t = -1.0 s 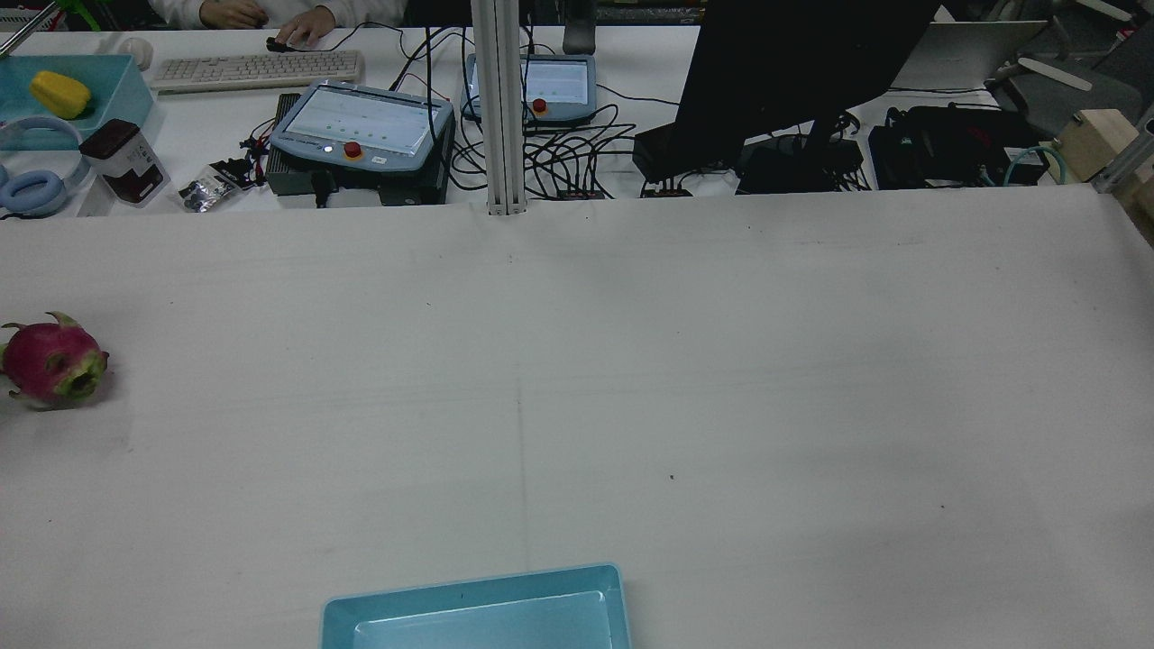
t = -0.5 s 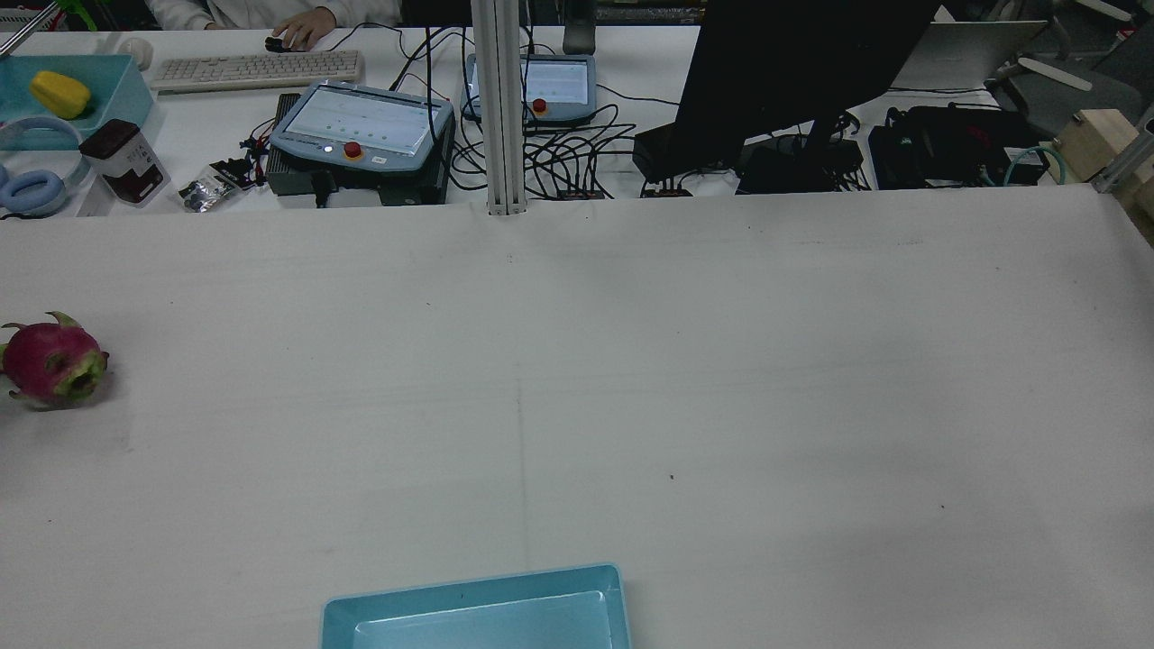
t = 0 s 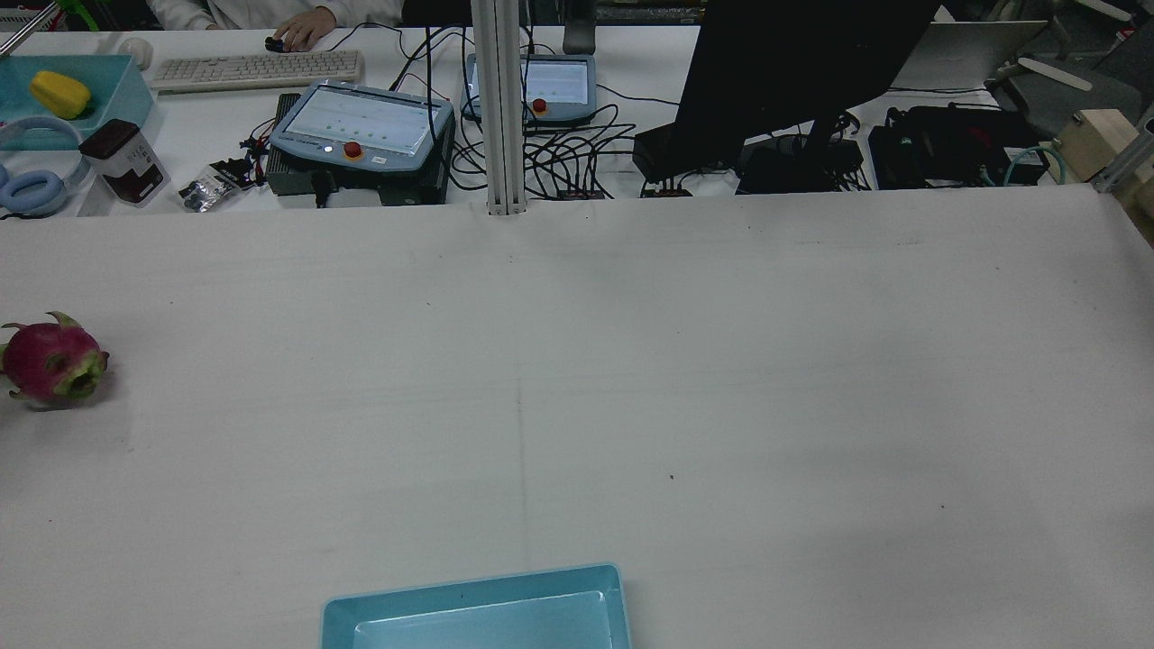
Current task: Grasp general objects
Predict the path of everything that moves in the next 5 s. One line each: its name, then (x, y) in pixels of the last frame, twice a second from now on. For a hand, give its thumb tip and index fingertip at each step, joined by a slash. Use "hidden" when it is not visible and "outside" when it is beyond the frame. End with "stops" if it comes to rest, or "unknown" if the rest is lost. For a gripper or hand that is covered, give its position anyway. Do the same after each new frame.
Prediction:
five-fingered robot hand: outside outside (0, 404)/(94, 270) (2, 426)/(122, 273) (1, 428)/(136, 267) (12, 427)/(133, 267) (35, 443)/(122, 279) (28, 440)/(117, 283) (11, 436)/(109, 304) (0, 433)/(104, 324) (5, 432)/(98, 332)

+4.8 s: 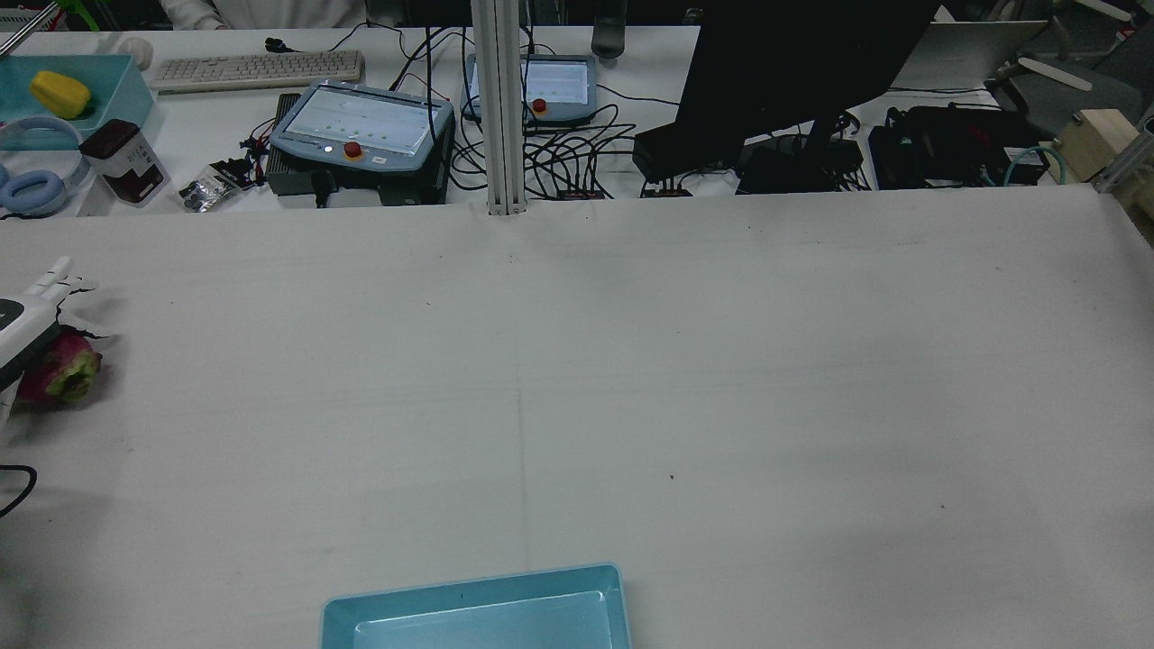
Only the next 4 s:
pink dragon fruit: (50, 364) (46, 347) (27, 312) (18, 284) (75, 303) (184, 439) (243, 516) hidden hidden
five-fingered robot hand: (0, 433)/(103, 335) (12, 429)/(91, 326) (6, 391)/(73, 319) (1, 362)/(68, 310) (7, 404)/(150, 290) (97, 524)/(265, 437) (206, 599)/(374, 542) (327, 619)/(473, 586) (448, 639)/(572, 630)

